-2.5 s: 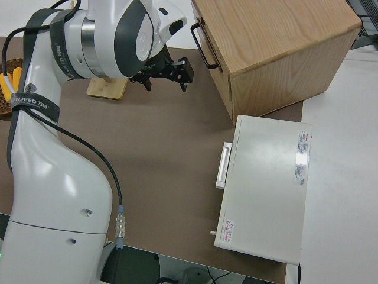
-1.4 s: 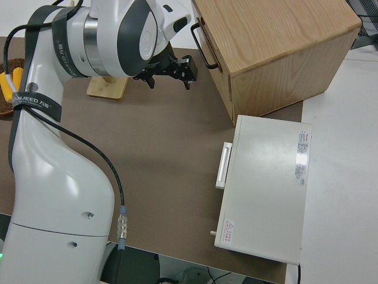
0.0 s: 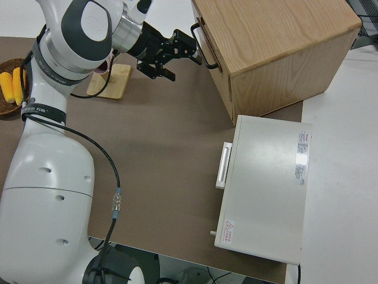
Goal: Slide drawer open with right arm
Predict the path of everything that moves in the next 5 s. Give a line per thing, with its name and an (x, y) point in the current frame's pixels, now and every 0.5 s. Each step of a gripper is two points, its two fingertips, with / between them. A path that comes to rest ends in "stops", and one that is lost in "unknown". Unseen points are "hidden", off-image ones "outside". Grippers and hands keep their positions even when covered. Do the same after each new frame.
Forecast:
wooden drawer with black handle: (254, 31) (254, 31) (254, 31) (254, 31) (254, 31) (254, 31) (254, 31) (250, 33) (243, 36) (236, 39) (220, 46)
small green box: hidden hidden hidden hidden hidden hidden hidden hidden hidden (228, 56) (214, 61)
robot's right gripper: (200, 59)/(176, 76) (197, 49)/(180, 70) (198, 41)/(190, 63) (196, 40)/(192, 61) (196, 39)/(196, 58) (200, 31)/(202, 51) (204, 29)/(205, 49) (206, 37)/(207, 44) (203, 38)/(204, 43) (193, 42)/(194, 47) (166, 53)/(168, 57)

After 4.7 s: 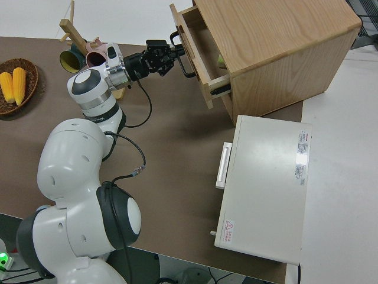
wooden drawer with black handle: (233, 40) (213, 49) (193, 57) (176, 64) (173, 65) stops
small green box: (228, 56) (208, 64) (187, 72) (171, 78) (168, 79) stops
robot's right gripper: (185, 45)/(186, 50) (159, 56)/(161, 60) (141, 64)/(143, 68) (125, 71)/(127, 75) (121, 72)/(123, 75) (114, 68)/(121, 79) (105, 67)/(116, 84) (103, 70)/(111, 86) (96, 68)/(98, 84) (102, 63)/(97, 78) (118, 66)/(101, 76)

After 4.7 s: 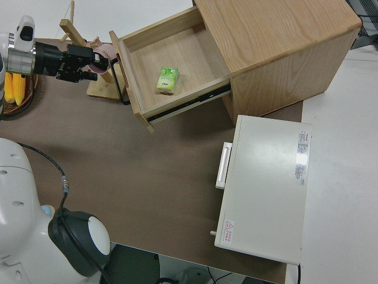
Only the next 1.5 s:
robot's right gripper: (110, 64)/(98, 77) (126, 70)/(105, 77) (157, 73)/(126, 72) (186, 75)/(153, 71)

